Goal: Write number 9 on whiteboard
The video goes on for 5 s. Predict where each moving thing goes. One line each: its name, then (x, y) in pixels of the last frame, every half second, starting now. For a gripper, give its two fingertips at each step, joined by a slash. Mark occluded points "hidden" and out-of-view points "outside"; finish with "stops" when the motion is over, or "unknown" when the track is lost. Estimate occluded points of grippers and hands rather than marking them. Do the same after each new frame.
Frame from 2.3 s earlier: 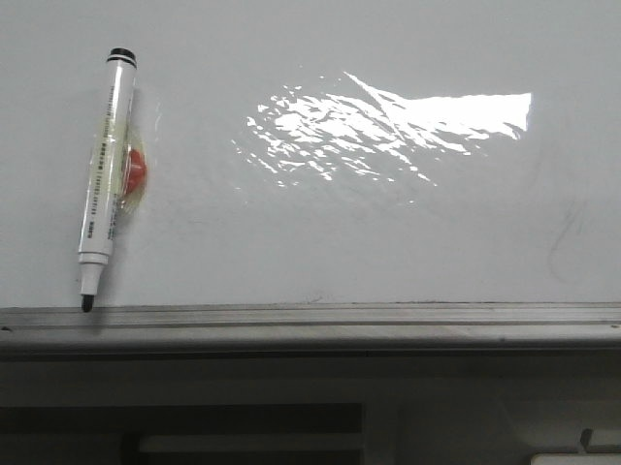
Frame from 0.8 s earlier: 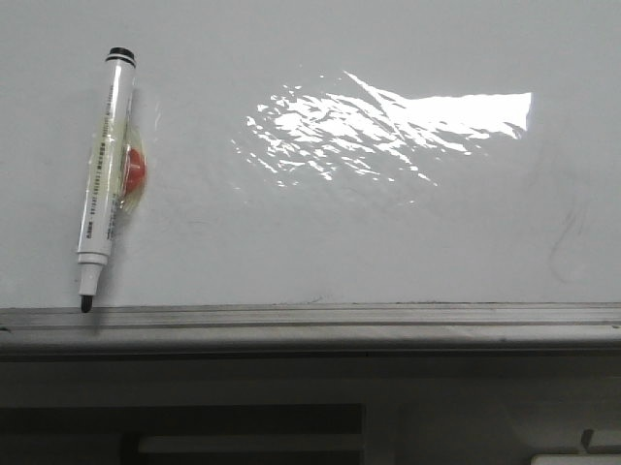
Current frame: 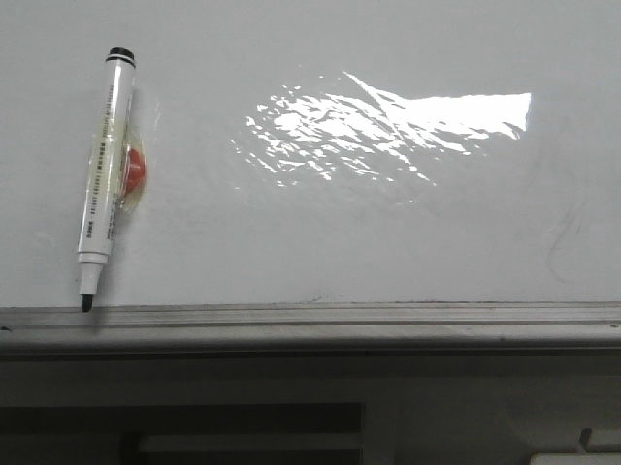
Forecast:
white marker with taped red magnet: (110, 176) (110, 176) (110, 176) (110, 176) (110, 176) (110, 176) (114, 175) (158, 190) (209, 210) (209, 223) (245, 158)
left gripper: outside outside outside outside (75, 152)/(39, 147) (117, 195)/(78, 187) (142, 236)/(104, 227) (155, 270)/(124, 242) (182, 302)/(155, 250) (183, 313)/(156, 256) (147, 238)/(118, 173)
right gripper: outside outside outside outside outside outside outside outside (274, 147)/(303, 161) (227, 186)/(264, 191) (252, 126)/(299, 131)

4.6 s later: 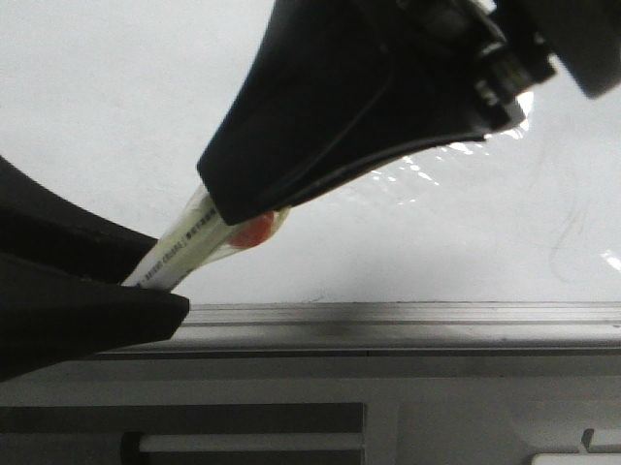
white marker with taped red magnet: (207, 225) (254, 141) (287, 30) (295, 87) (328, 194) (214, 132) (212, 131) (147, 144) (108, 173) hidden hidden
left gripper: (182, 314)/(155, 257) (139, 219)/(109, 152) (41, 85)/(20, 64) (22, 57)/(2, 46) (29, 70)/(5, 56) (206, 221)/(170, 150) (213, 193)/(176, 142) (164, 174)/(124, 150) (134, 188)/(91, 176) (149, 191)/(96, 194) (121, 119)/(78, 134)
right gripper: (215, 196)/(254, 199) (261, 108)/(310, 114) outside (298, 47)/(344, 62) (329, 161)/(376, 169) (202, 89)/(272, 108) (190, 88)/(273, 108) (165, 91)/(291, 118) (163, 114)/(314, 140) (201, 99)/(308, 118) (226, 83)/(301, 97)

